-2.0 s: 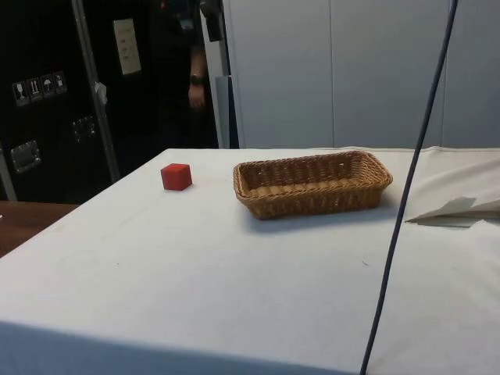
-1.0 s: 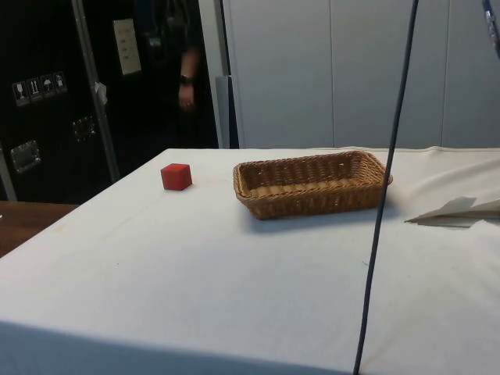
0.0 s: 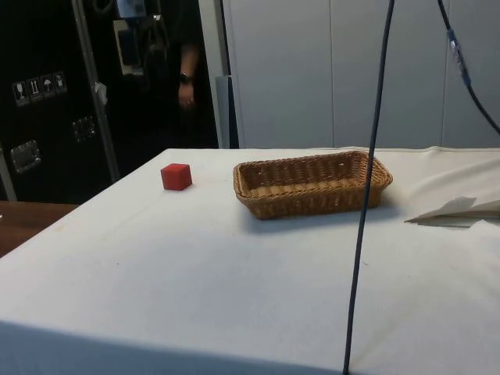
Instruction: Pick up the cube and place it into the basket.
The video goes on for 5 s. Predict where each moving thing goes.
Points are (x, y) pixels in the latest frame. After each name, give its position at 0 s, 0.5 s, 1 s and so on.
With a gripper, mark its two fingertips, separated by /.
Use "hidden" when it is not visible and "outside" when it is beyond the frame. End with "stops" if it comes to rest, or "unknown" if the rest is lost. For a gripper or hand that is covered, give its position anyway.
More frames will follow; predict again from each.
black robot gripper: (143, 91)/(162, 78) (145, 99)/(164, 86) (149, 110)/(167, 98) (153, 124)/(171, 111) (158, 137)/(174, 124) (160, 153)/(176, 139) (163, 168)/(179, 153) (166, 177)/(183, 163) (170, 181)/(185, 167) (171, 181)/(182, 169) (171, 177)/(182, 165)

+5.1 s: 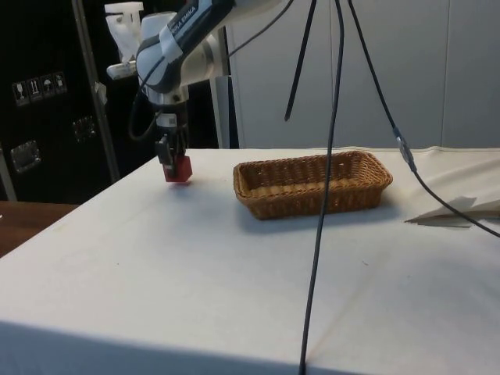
red cube: (177, 169) (180, 154) (187, 141) (197, 133) (213, 128) (232, 124) (251, 120) (275, 137) (298, 158) (307, 164) (317, 171)
black robot gripper: (171, 176)/(182, 164) (174, 162)/(185, 150) (181, 149)/(192, 138) (192, 140)/(202, 130) (208, 135)/(217, 124) (228, 132)/(235, 120) (247, 128)/(253, 116) (272, 145)/(277, 132) (295, 168)/(299, 153) (302, 174)/(306, 158) (308, 181)/(312, 162)

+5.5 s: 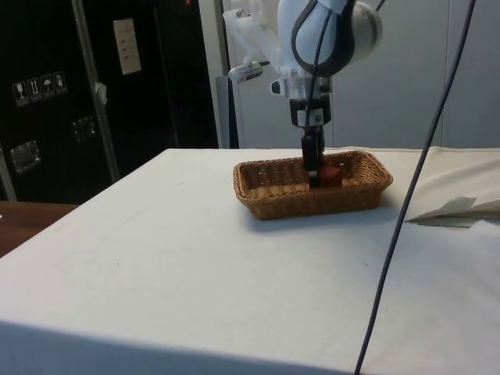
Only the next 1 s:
black robot gripper: (314, 187)/(319, 166) (300, 161)/(306, 145) (285, 135)/(294, 124)

